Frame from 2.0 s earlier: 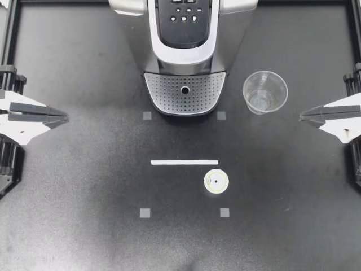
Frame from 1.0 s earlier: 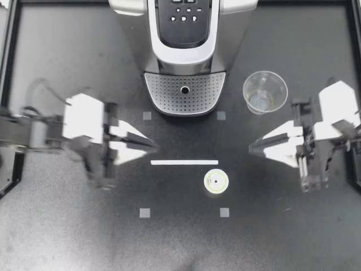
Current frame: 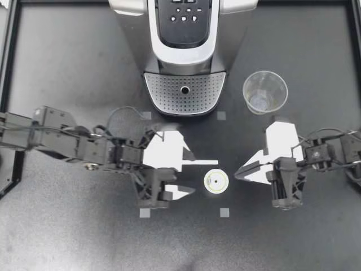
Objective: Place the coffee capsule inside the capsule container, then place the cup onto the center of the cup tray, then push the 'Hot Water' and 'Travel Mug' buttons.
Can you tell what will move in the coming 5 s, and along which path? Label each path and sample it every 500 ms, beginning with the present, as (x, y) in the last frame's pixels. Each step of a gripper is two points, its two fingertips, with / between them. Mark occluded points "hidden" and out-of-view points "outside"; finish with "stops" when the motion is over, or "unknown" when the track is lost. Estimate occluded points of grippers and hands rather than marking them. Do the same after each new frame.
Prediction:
white coffee capsule: (216, 181) (216, 181) (216, 181) (216, 181) (215, 181) (215, 181) (209, 179) (196, 175) (188, 172) stops
robot's left gripper: (197, 157)/(195, 198) (208, 159)/(206, 199) (214, 161)/(212, 200) (218, 163)/(216, 202) (222, 166)/(220, 205) (221, 173)/(220, 199) (218, 172)/(218, 197) (197, 164)/(195, 190) (194, 161)/(192, 189) stops
robot's right gripper: (239, 176)/(239, 173) (237, 178)/(236, 175) (233, 179)/(233, 176) (231, 180)/(231, 176) (229, 180)/(229, 177) (229, 180)/(229, 177) (229, 172)/(228, 168) (233, 81)/(234, 77) (202, 74)/(203, 71) (199, 59)/(200, 56) (199, 40)/(201, 36)

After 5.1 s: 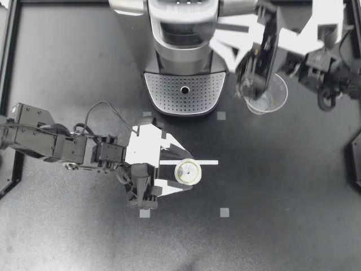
white coffee capsule: (188, 172) (189, 170) (190, 170) (194, 141) (186, 78) (180, 65) (180, 60) (179, 60) (180, 59) (182, 56) (182, 56)
coffee machine lid: (183, 24) (184, 19) (184, 11) stops
robot's left gripper: (193, 161)/(192, 189) (193, 159)/(192, 187) (195, 158)/(193, 187) (193, 121)/(190, 156) (182, 57)/(183, 94) (180, 47)/(178, 83) (183, 43)/(180, 78) (182, 44)/(179, 77) (184, 35)/(180, 83) (166, 27)/(167, 79) (163, 69)/(164, 78)
robot's right gripper: (201, 24)/(202, 21) outside outside outside outside outside outside outside outside outside outside

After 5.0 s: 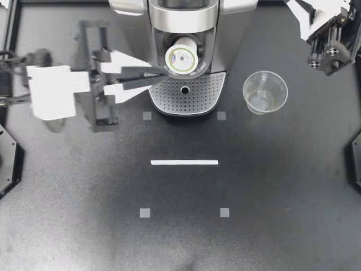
coffee machine lid: (184, 11) (184, 11) (184, 11) (184, 11) (184, 16) (184, 20) (183, 25) (183, 27) (183, 30) stops
robot's left gripper: (163, 69)/(164, 78) (189, 59)/(189, 64) (189, 51)/(189, 56) (164, 103)/(164, 108) (150, 124)/(149, 129) (149, 125)/(149, 129) (149, 125)/(149, 129) (149, 124)/(149, 129) (149, 125)/(149, 130) (149, 125)/(149, 130) (154, 129)/(153, 133)
robot's right gripper: outside outside outside outside outside outside outside (213, 11)/(214, 8) (212, 24)/(213, 21) (270, 65)/(271, 64) (300, 86)/(303, 86)

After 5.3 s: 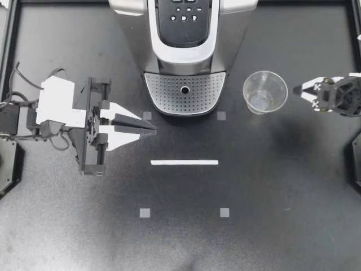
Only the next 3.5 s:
clear plastic cup: (265, 93) (265, 93) (265, 93) (265, 97) (247, 89) (201, 86) (194, 85) (189, 85)
robot's right gripper: (296, 89)/(306, 89) (287, 92)/(302, 92) (280, 92)/(296, 93) (288, 91)/(289, 91) (273, 86)/(273, 86) (226, 81)/(226, 81) (213, 78)/(213, 78) (213, 79)/(213, 79)

